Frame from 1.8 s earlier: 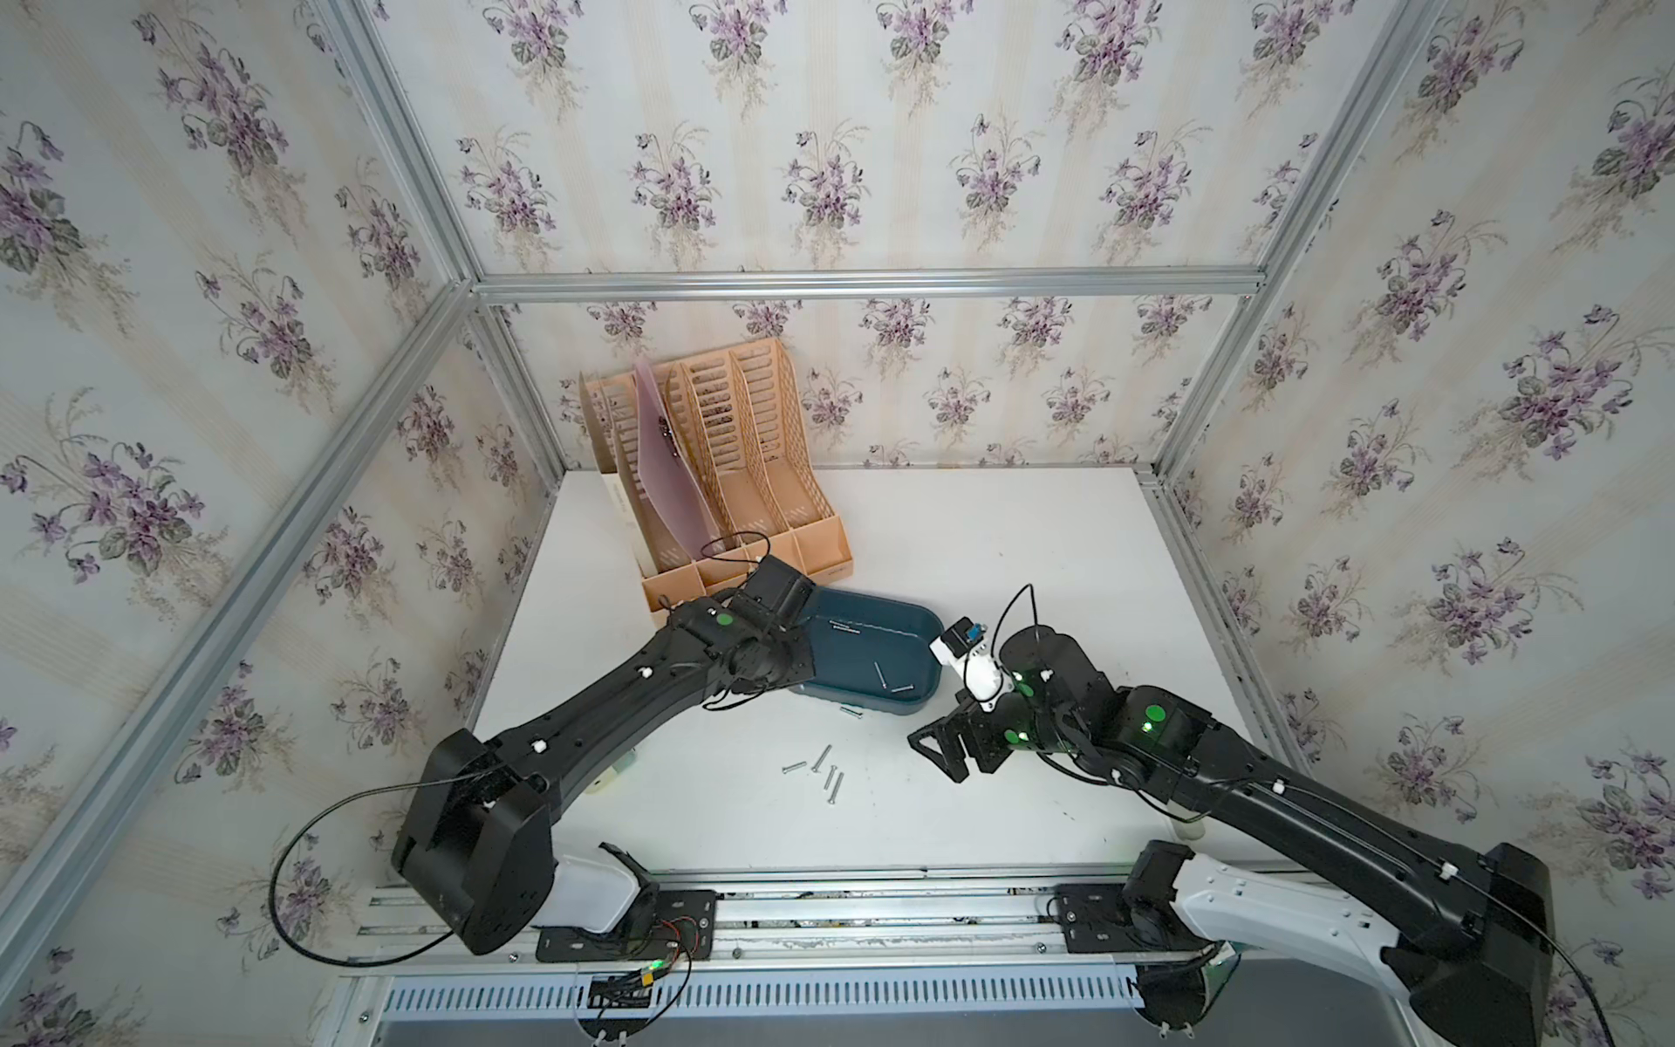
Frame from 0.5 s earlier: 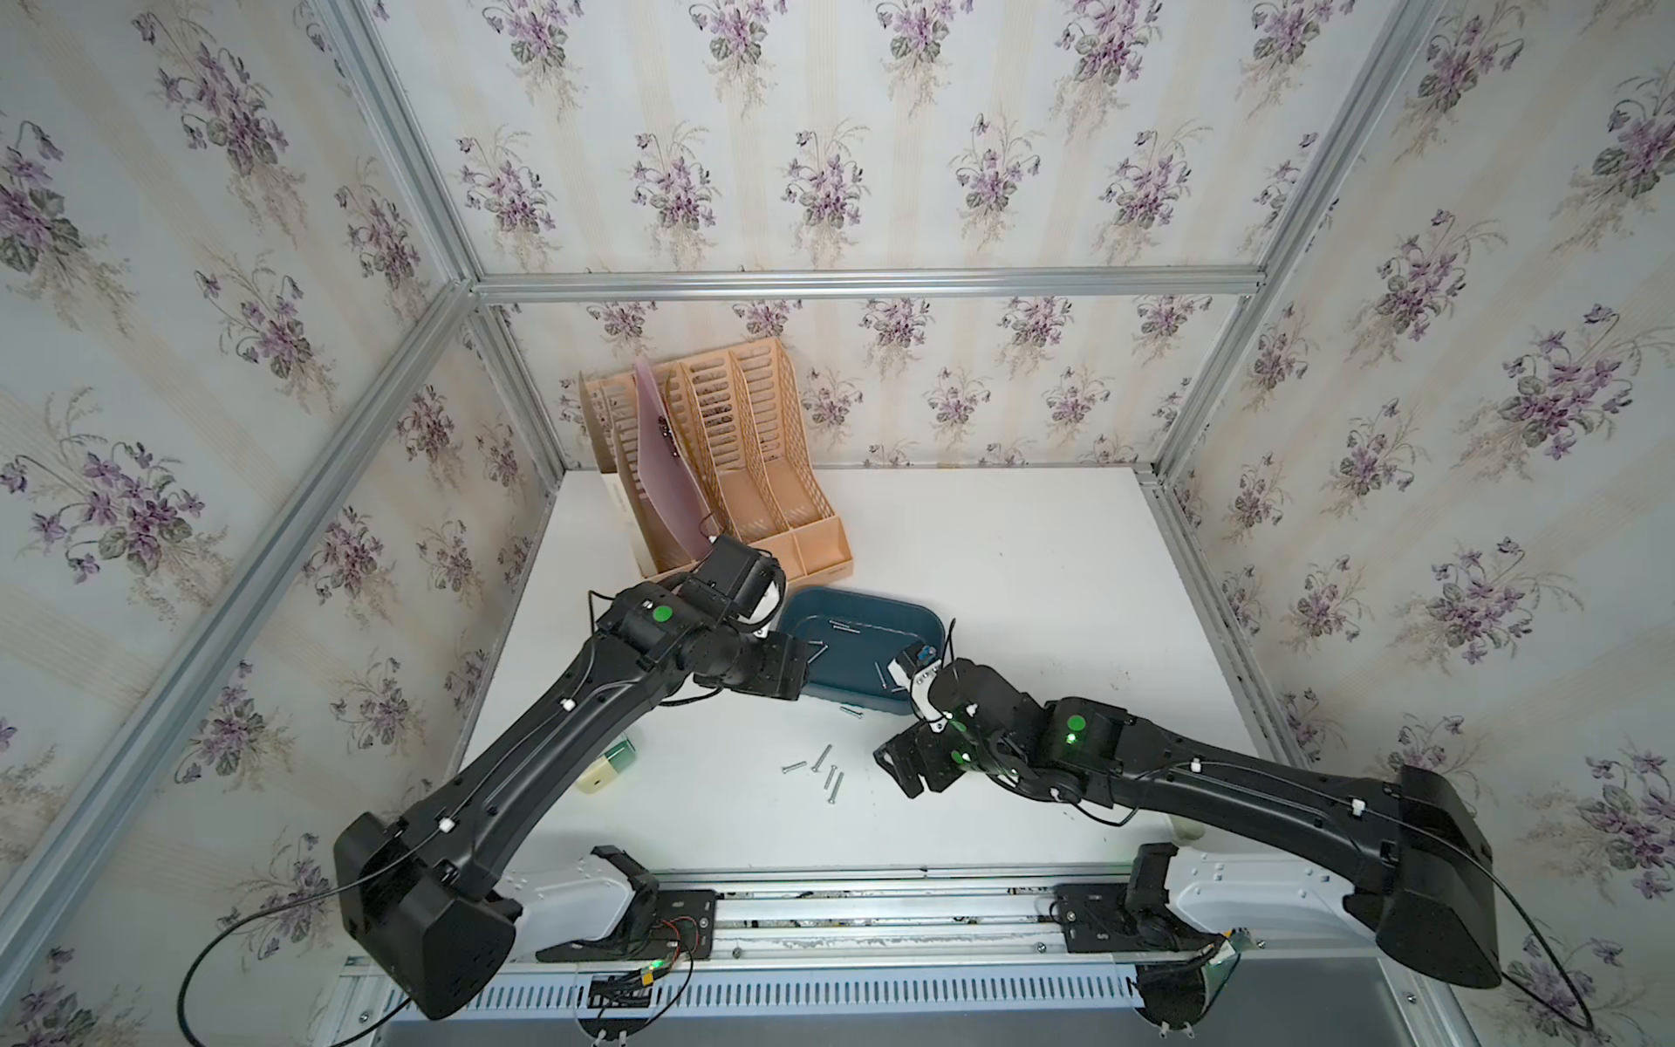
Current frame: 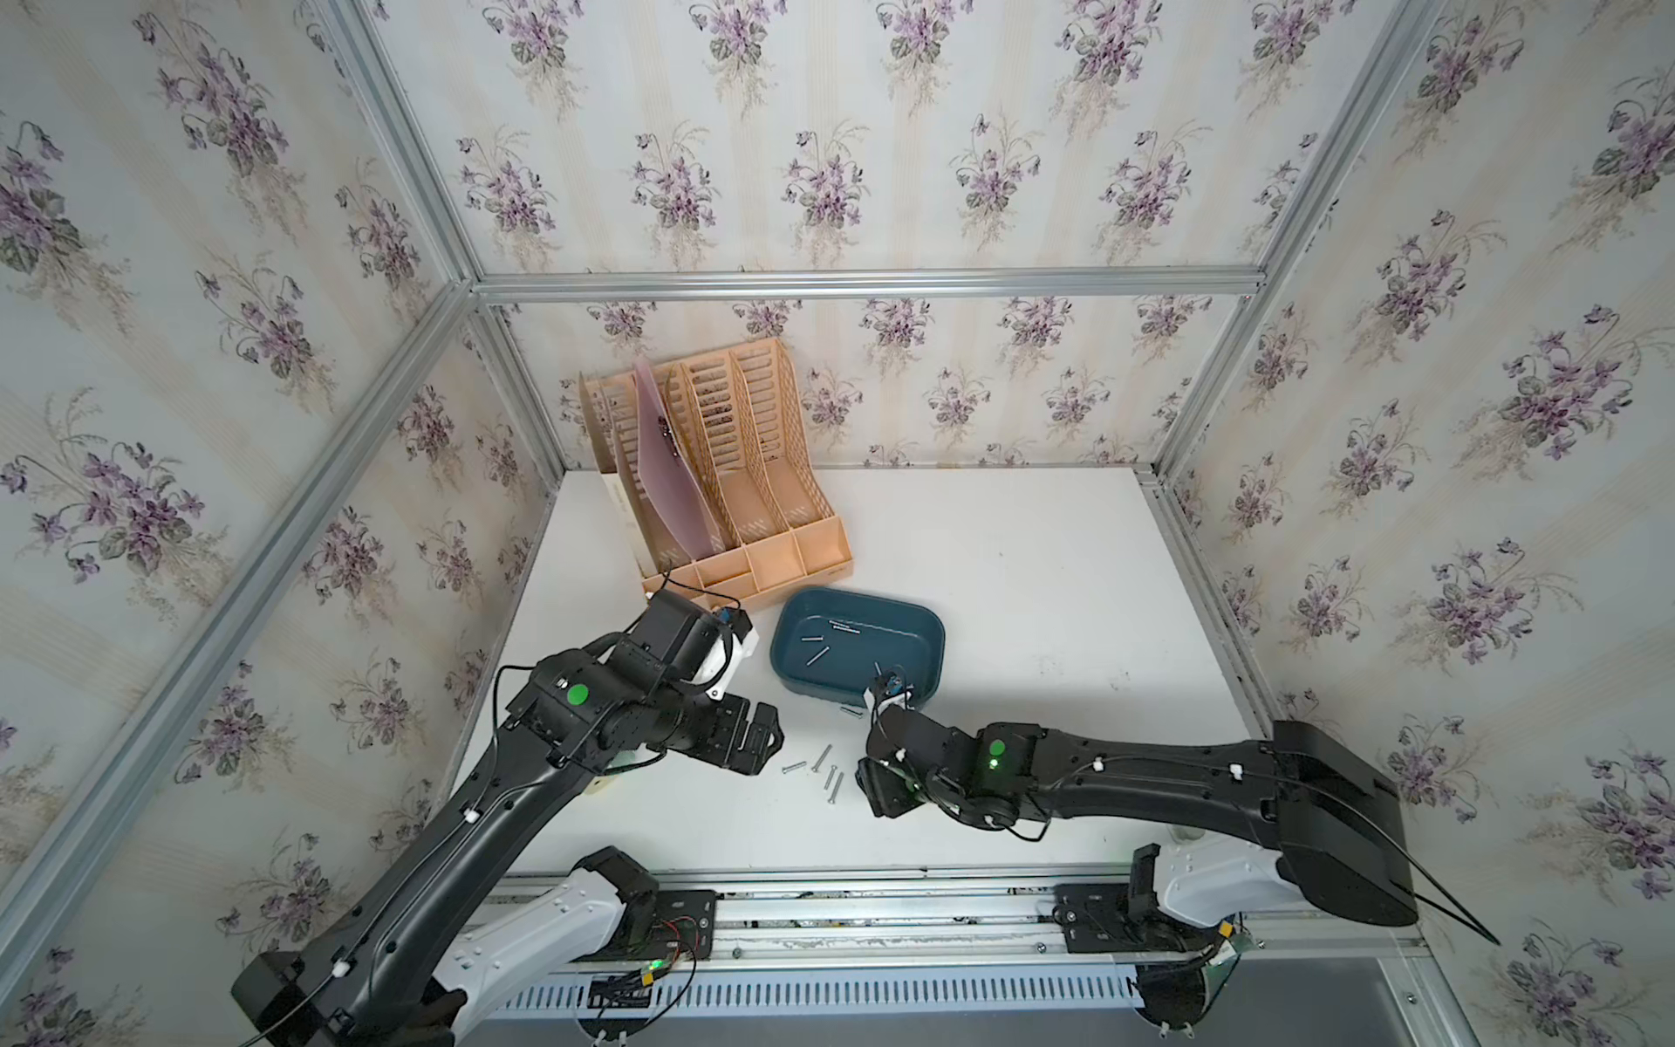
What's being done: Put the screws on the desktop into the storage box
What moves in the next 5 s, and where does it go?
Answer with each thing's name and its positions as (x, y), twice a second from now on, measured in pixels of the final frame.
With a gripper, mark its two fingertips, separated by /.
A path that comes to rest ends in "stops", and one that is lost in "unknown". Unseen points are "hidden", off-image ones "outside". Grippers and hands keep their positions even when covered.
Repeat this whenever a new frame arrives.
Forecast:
silver screw: (835, 788) hidden hidden hidden hidden hidden hidden hidden hidden hidden (893, 664)
robot's left gripper: (713, 721)/(780, 741) (695, 749)/(762, 775) (692, 751)/(758, 778) (691, 753)/(756, 780) (692, 751)/(758, 778) (695, 748)/(760, 774) (700, 743)/(766, 769) (712, 734)/(776, 759) (716, 731)/(782, 751) (724, 734)/(790, 751) (741, 736)/(807, 755)
robot's right gripper: (858, 779)/(898, 760) (826, 786)/(851, 777) (830, 793)/(849, 786) (826, 791)/(840, 786) (843, 793)/(852, 790) (864, 788)/(867, 786) (889, 785)/(892, 784) (900, 683)/(903, 682) (868, 645)/(889, 635) (869, 671)/(920, 639) (908, 732)/(952, 693)

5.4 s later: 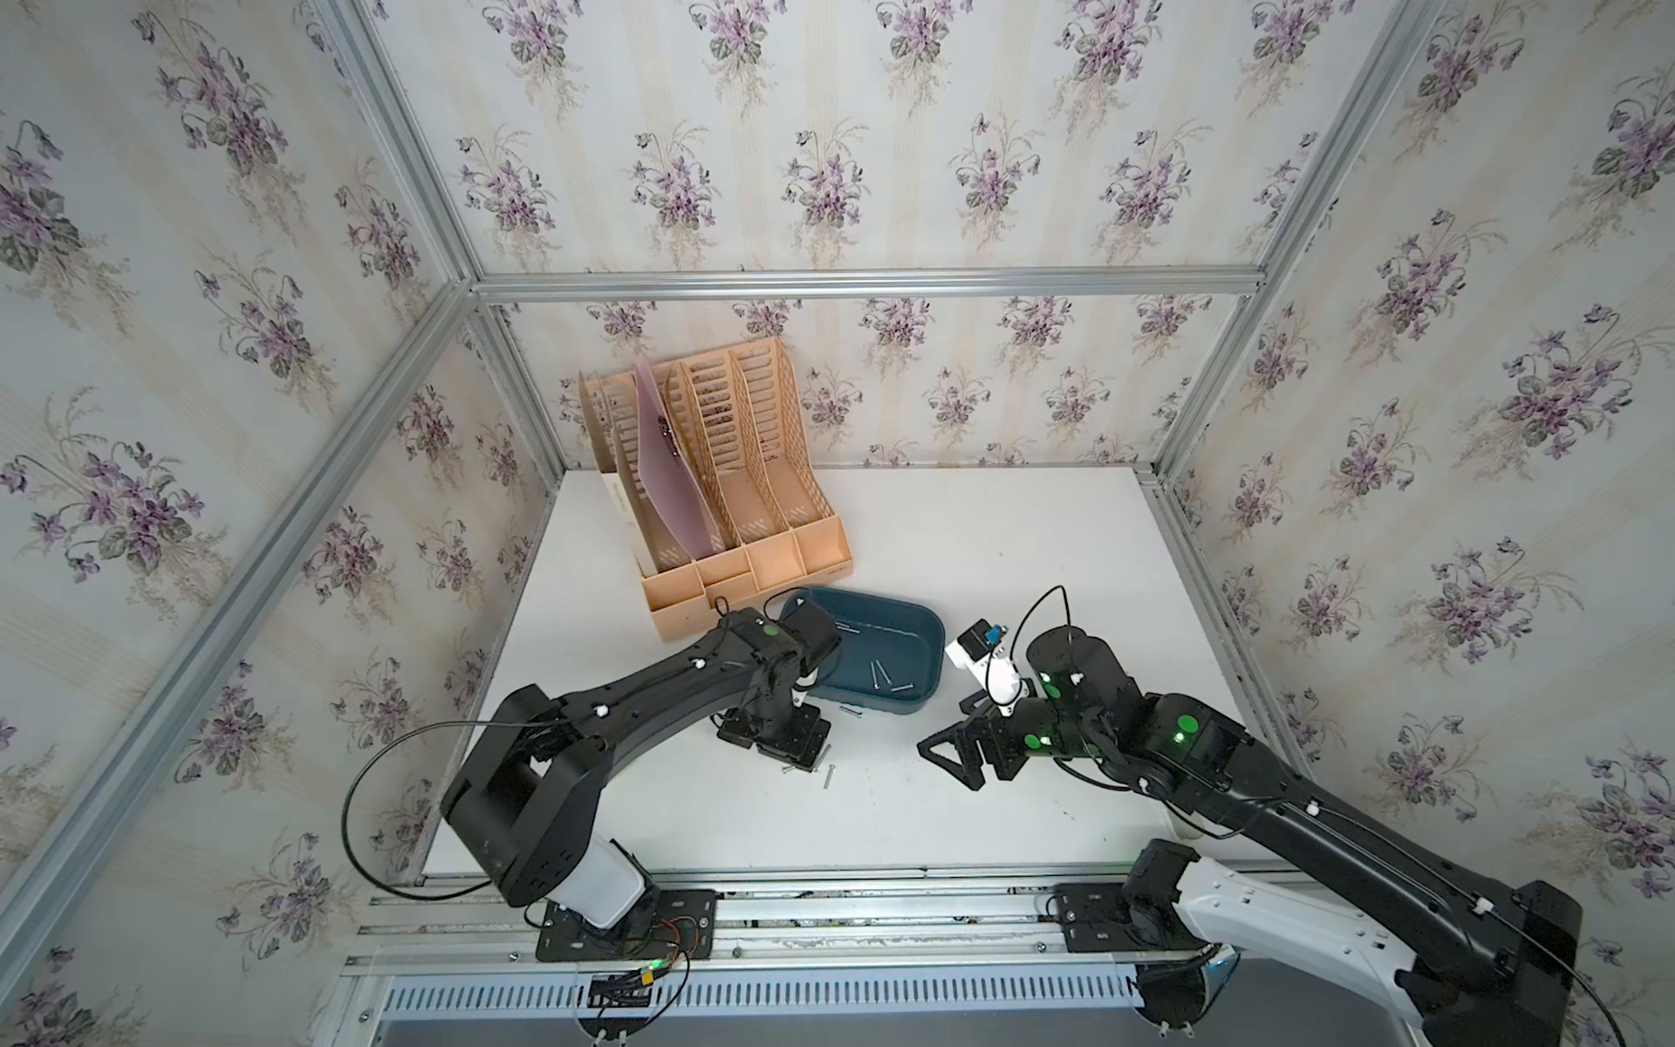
silver screw: (793, 767) (793, 767) hidden hidden hidden hidden hidden hidden hidden hidden (817, 673)
silver screw: (851, 709) (851, 712) (843, 733) hidden hidden hidden hidden hidden (830, 746) stops
robot's left gripper: (753, 746)/(807, 766) (766, 754)/(803, 770) (772, 764)/(798, 776) (783, 770)/(798, 777) (792, 772)/(798, 775) (798, 765)/(803, 767) (818, 732)/(824, 734) (811, 687)/(831, 695) (767, 675)/(833, 697) (726, 704)/(794, 729) (720, 711)/(789, 737)
robot's right gripper: (920, 748)/(961, 708) (923, 745)/(963, 705) (923, 744)/(963, 705) (923, 743)/(964, 704) (923, 742)/(964, 703) (923, 743)/(964, 704) (923, 728)/(965, 690) (917, 681)/(973, 662) (923, 640)/(961, 636) (914, 637)/(937, 635) (928, 632)/(934, 632)

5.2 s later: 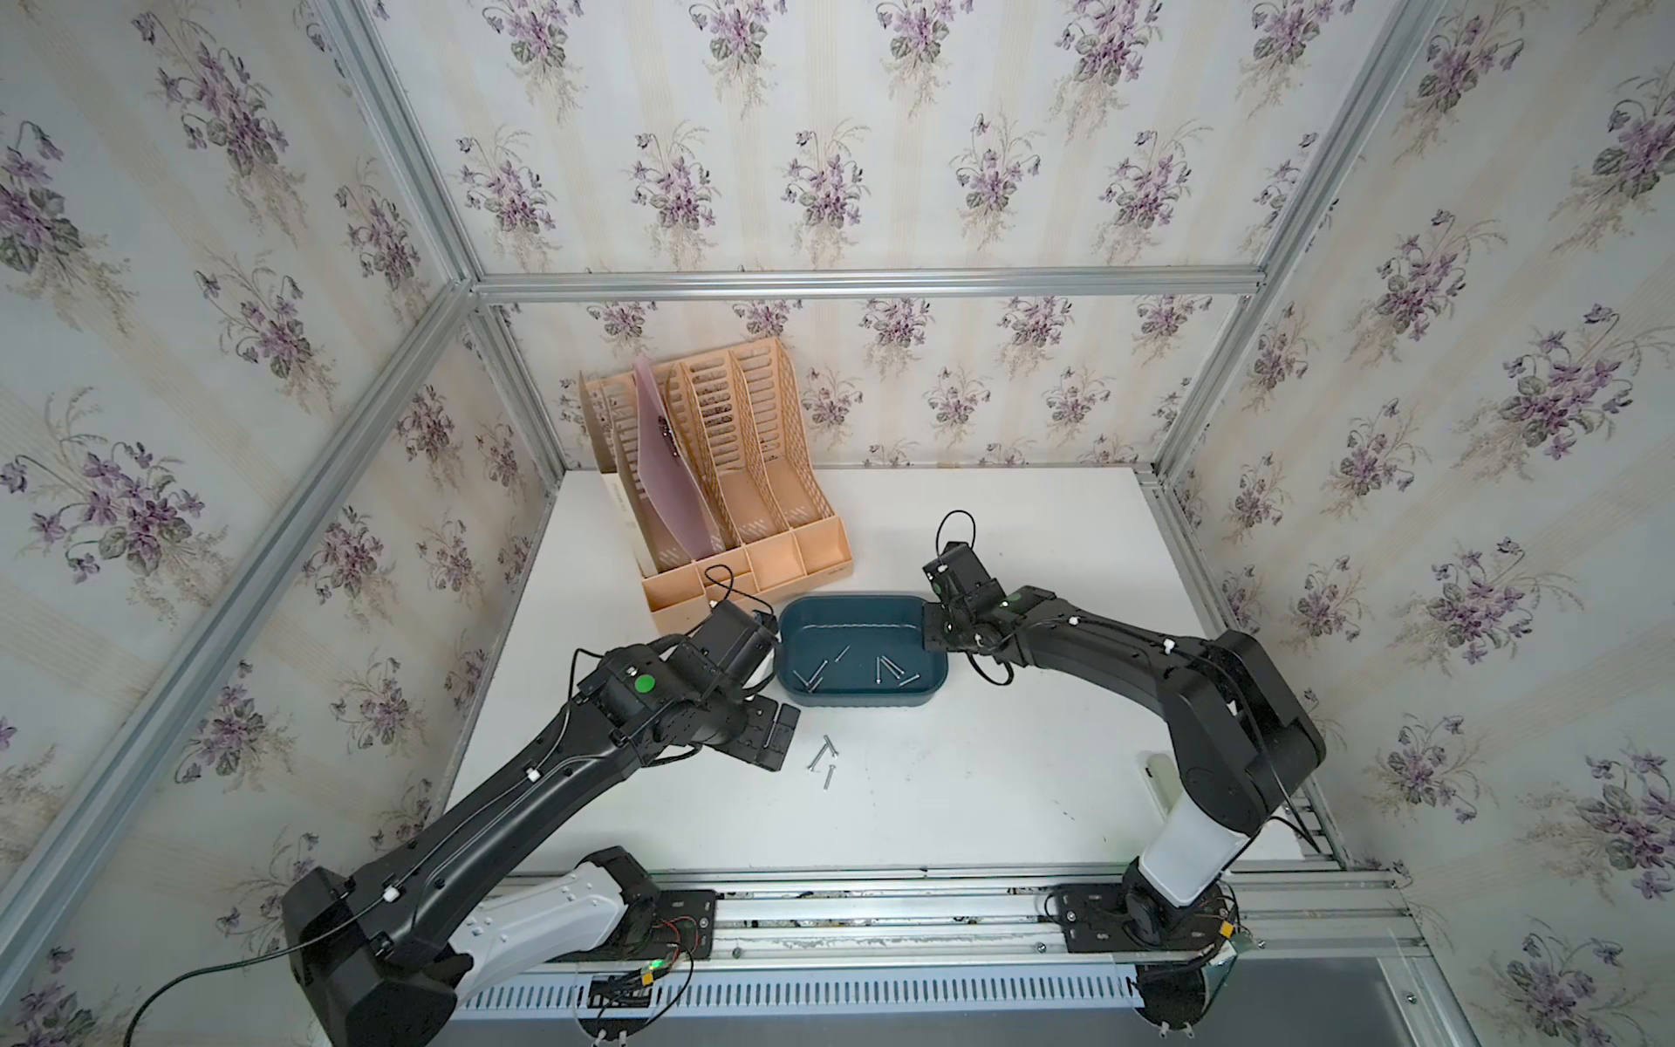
teal storage box: (861, 649) (883, 629) (900, 612) stops
silver screw: (817, 673) (837, 647) (853, 626) stops
robot's left gripper: (721, 711)/(789, 737) (718, 721)/(786, 746) (727, 729)/(794, 752) (724, 719)/(791, 744) (711, 735)/(777, 764) stops
robot's right gripper: (937, 625)/(943, 625) (974, 602)/(980, 603) (971, 586)/(1000, 591) (904, 637)/(940, 629) (839, 744)/(863, 721) (827, 759)/(847, 738) (826, 761)/(842, 744) (833, 750)/(836, 747) (880, 714)/(884, 711) (899, 629)/(903, 627) (878, 600)/(922, 579)

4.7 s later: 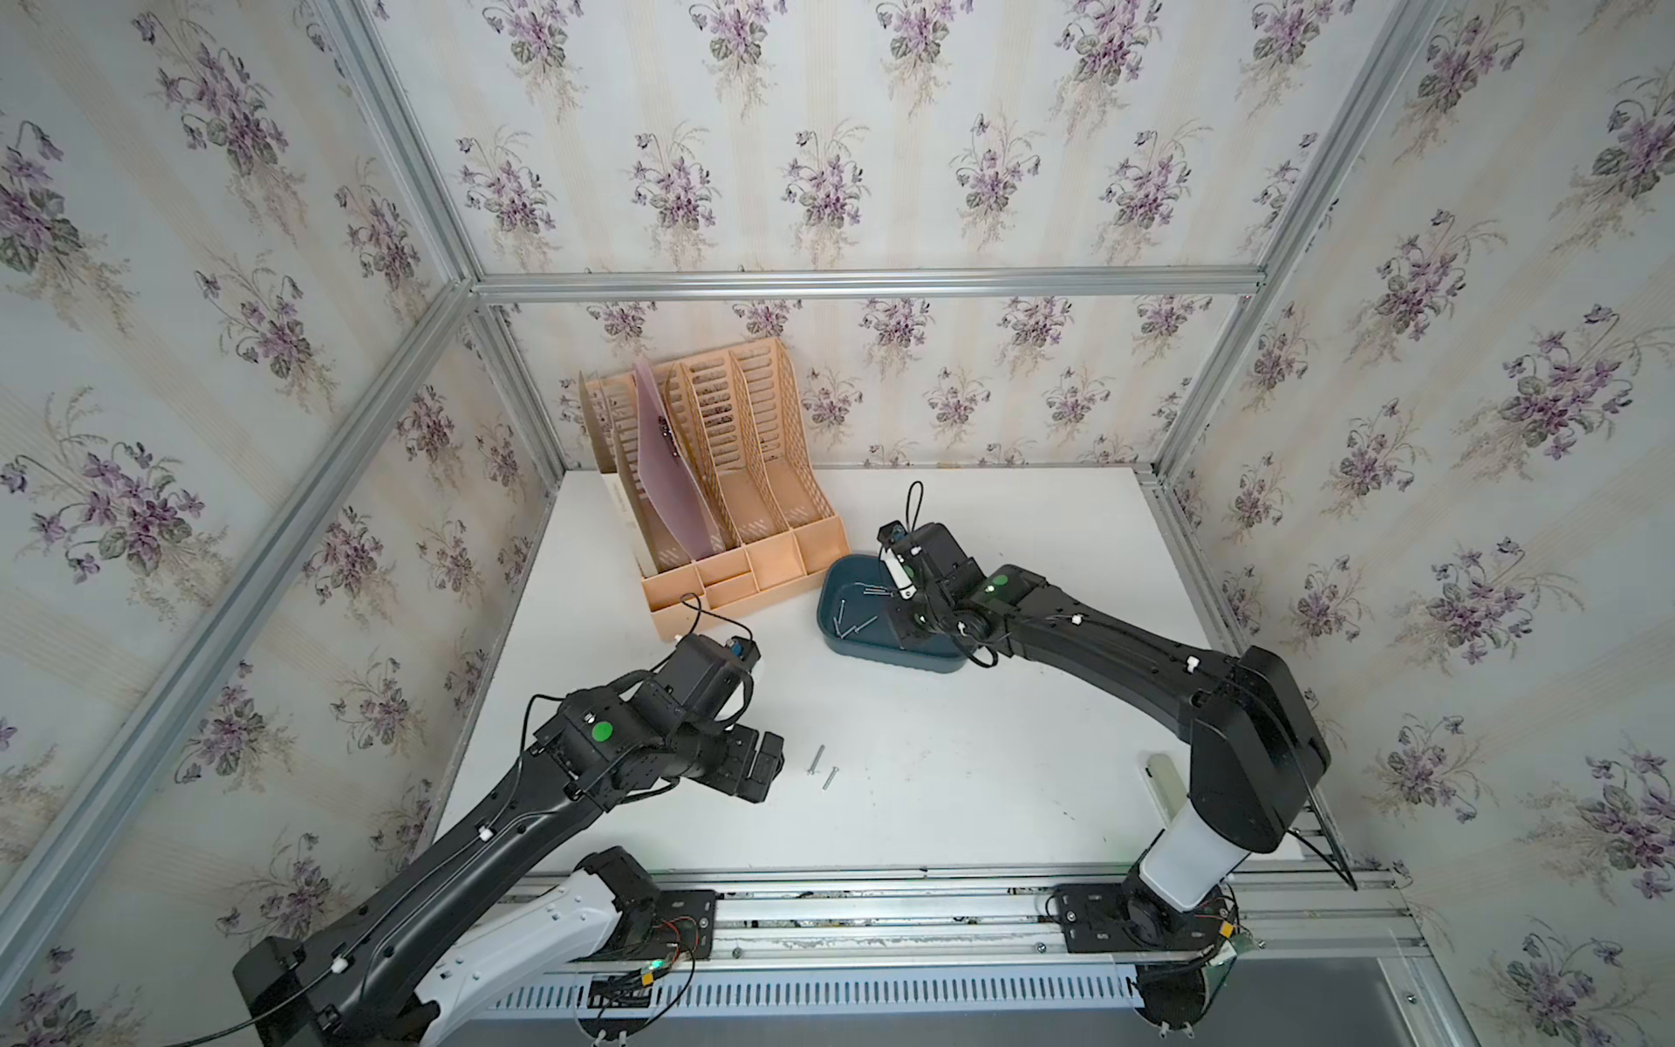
robot's left gripper: (713, 739)/(780, 764) (721, 735)/(788, 760) (748, 732)/(812, 755) (774, 733)/(823, 752) (786, 747)/(822, 762) (798, 757)/(821, 766) (810, 762)/(814, 764) (816, 749)/(819, 750) (851, 666)/(854, 667) (884, 595)/(886, 595) (862, 579)/(922, 590)
robot's right gripper: (897, 607)/(901, 605) (880, 604)/(937, 575) (902, 670)/(953, 636) (923, 726)/(968, 695) (924, 729)/(969, 699) (925, 728)/(970, 698) (925, 728)/(970, 697) (931, 720)/(977, 689) (957, 696)/(1008, 669) stops

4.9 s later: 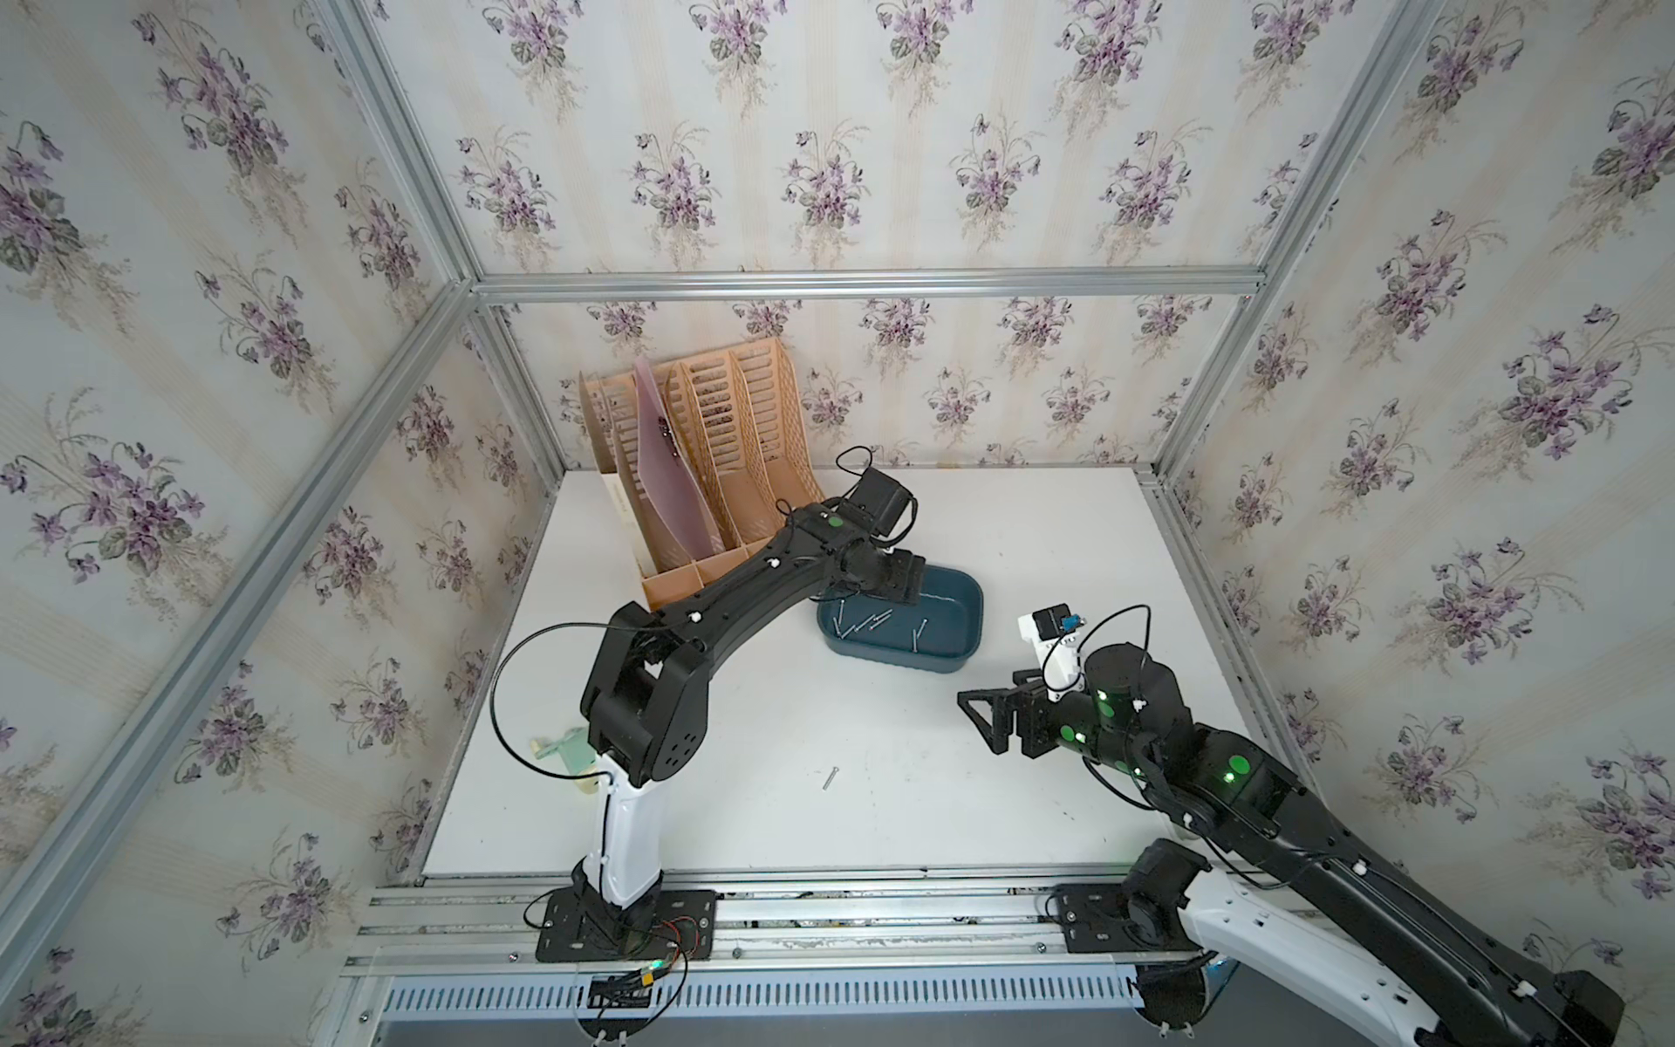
robot's left gripper: (867, 578)/(918, 588) (837, 582)/(899, 598) (764, 636)/(829, 663) (712, 700)/(779, 728) (710, 725)/(776, 748) (706, 721)/(773, 743) (696, 718)/(765, 739) (702, 719)/(770, 740) (707, 719)/(774, 740) stops
robot's right gripper: (960, 697)/(1013, 677) (928, 708)/(986, 690) (870, 749)/(924, 731) (830, 775)/(866, 760) (822, 788)/(849, 777) (808, 777)/(828, 768) (822, 772)/(829, 767) (825, 771)/(828, 769) (887, 757)/(889, 755) (918, 666)/(921, 665) (899, 604)/(902, 603)

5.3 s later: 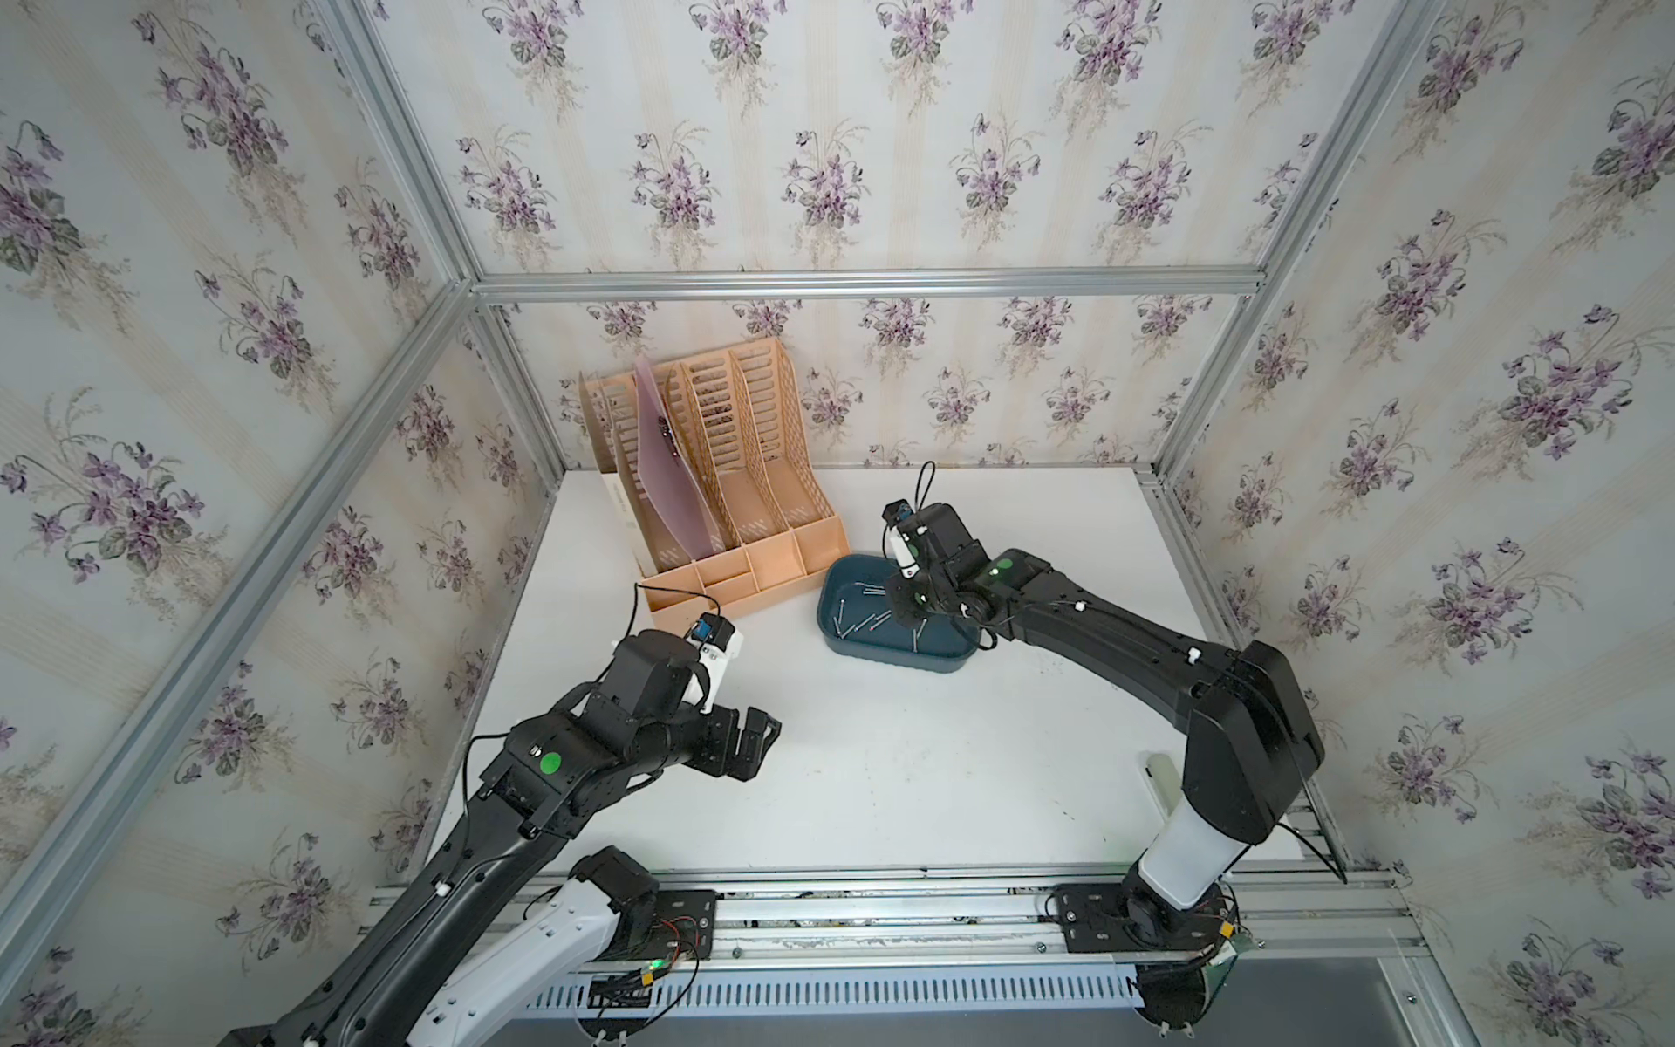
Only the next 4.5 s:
robot's left gripper: (713, 706)/(778, 728) (713, 698)/(778, 720) (707, 691)/(774, 711) (676, 653)/(750, 667) (647, 633)/(720, 640) (631, 626)/(698, 628) (637, 631)/(699, 635) (648, 598)/(709, 608) stops
robot's right gripper: (896, 587)/(899, 586) (890, 584)/(908, 575) (902, 593)/(960, 570) (1004, 592)/(1067, 582) (1051, 596)/(1114, 596) (1058, 609)/(1118, 610) (1065, 608)/(1127, 609) (1068, 627)/(1131, 628) stops

